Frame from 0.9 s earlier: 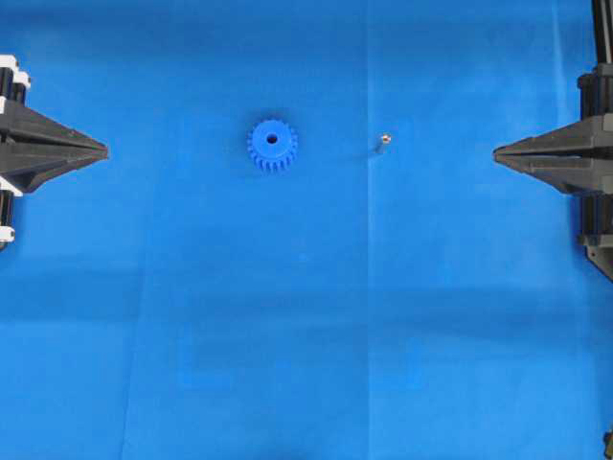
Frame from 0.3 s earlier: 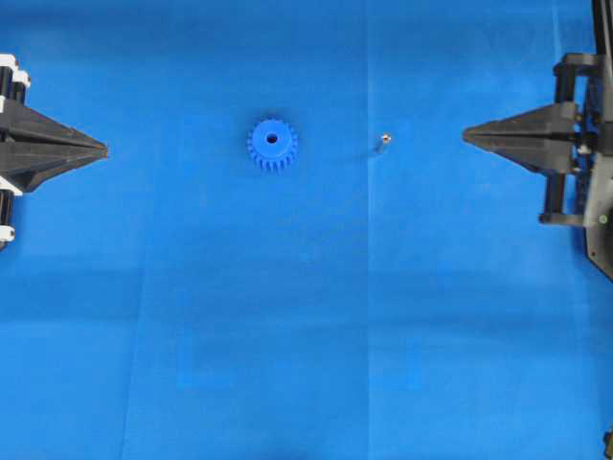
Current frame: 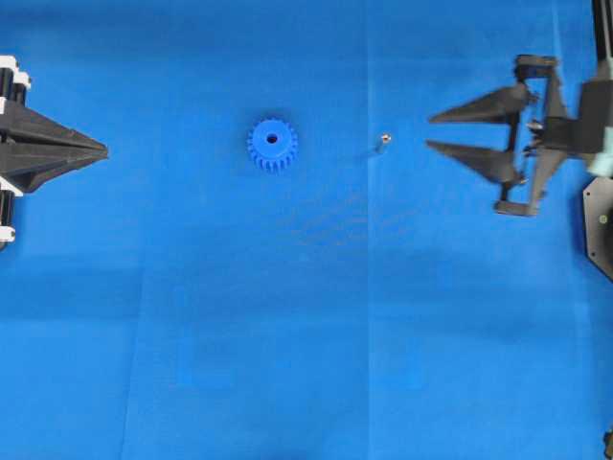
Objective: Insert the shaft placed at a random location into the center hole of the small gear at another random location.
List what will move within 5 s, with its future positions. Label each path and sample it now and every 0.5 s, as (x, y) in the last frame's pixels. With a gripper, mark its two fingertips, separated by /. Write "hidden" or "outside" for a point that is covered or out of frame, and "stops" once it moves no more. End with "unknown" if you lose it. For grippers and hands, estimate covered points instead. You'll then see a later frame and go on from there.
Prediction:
small metal shaft: (384, 143) (384, 143) (384, 143) (383, 143) (385, 141) (384, 136) (337, 136) (282, 134) (265, 133) (261, 132) (263, 127)
robot's right gripper: (421, 146)/(427, 111) (376, 159)/(391, 111) (371, 151)/(389, 109) (377, 142)/(381, 133) (379, 141)/(381, 135) (382, 134)/(384, 128) (322, 135)/(324, 128) (266, 131)/(268, 124) (256, 134)/(258, 127) (257, 130)/(259, 124) (255, 120)/(257, 113)

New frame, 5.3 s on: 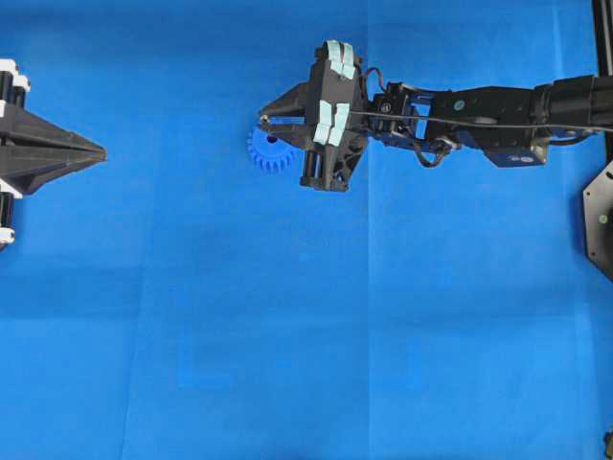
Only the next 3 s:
small metal shaft: (264, 123) (267, 129) (269, 136) stops
robot's right gripper: (255, 119)/(256, 112) (260, 131)/(262, 125) (259, 134)/(261, 127) (258, 135)/(259, 129) (259, 138)/(262, 126) (254, 156)/(270, 102) (249, 140)/(266, 81)

